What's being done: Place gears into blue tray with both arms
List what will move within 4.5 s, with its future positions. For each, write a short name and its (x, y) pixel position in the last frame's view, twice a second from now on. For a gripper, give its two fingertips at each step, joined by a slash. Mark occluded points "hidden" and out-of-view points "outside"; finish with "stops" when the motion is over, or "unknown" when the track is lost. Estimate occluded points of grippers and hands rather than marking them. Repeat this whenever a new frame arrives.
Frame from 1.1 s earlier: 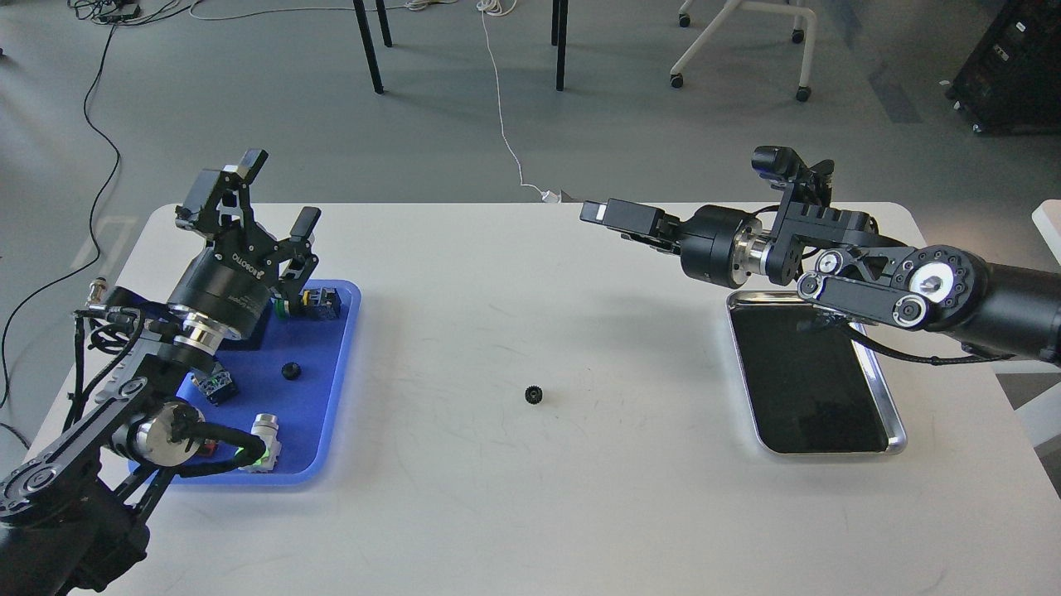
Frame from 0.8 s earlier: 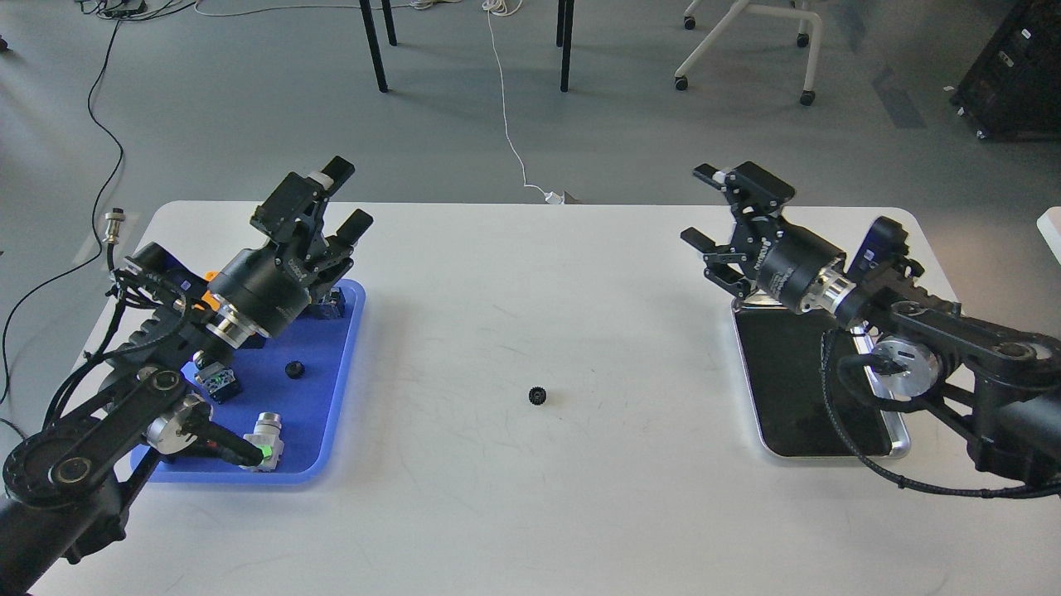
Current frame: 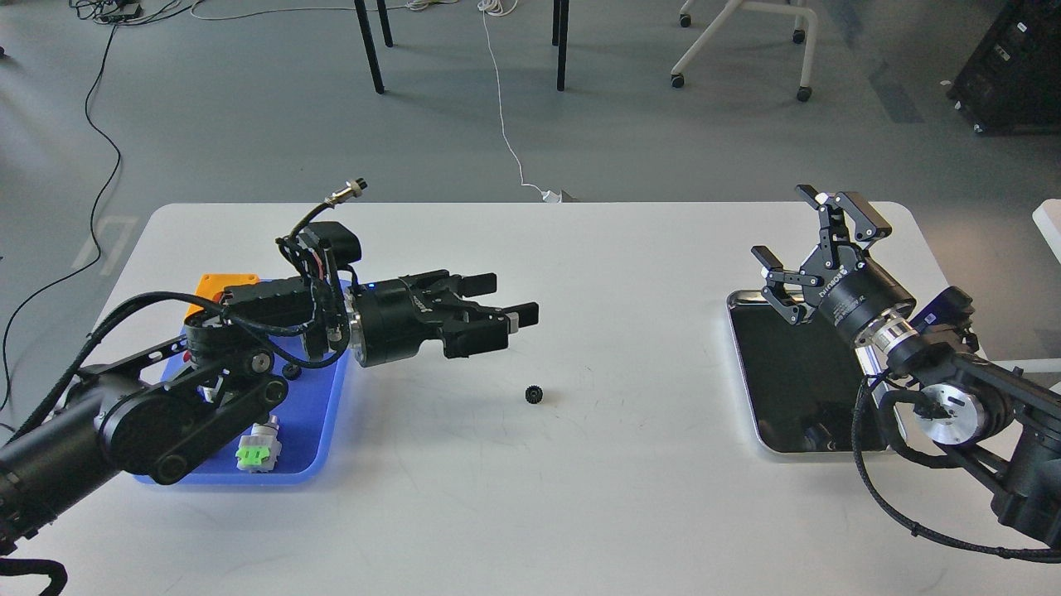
small black gear: (534, 394) (534, 394) (534, 394) (534, 394) (469, 364) (380, 326) (309, 348) (288, 394) stops
robot's left gripper: (540, 323)/(502, 290) (576, 393)/(547, 337) (558, 417)/(533, 367) (545, 398)/(535, 381) (544, 392)/(540, 385) (415, 308)/(410, 300) (301, 358)/(295, 349) (291, 397)/(284, 388) (308, 411)/(281, 376) (340, 315)/(296, 281)
robot's right gripper: (803, 189)/(761, 244) (824, 194)/(781, 250) (839, 195)/(794, 251) (839, 196)/(794, 252) (839, 197)/(794, 252) (833, 198)/(788, 254) stops

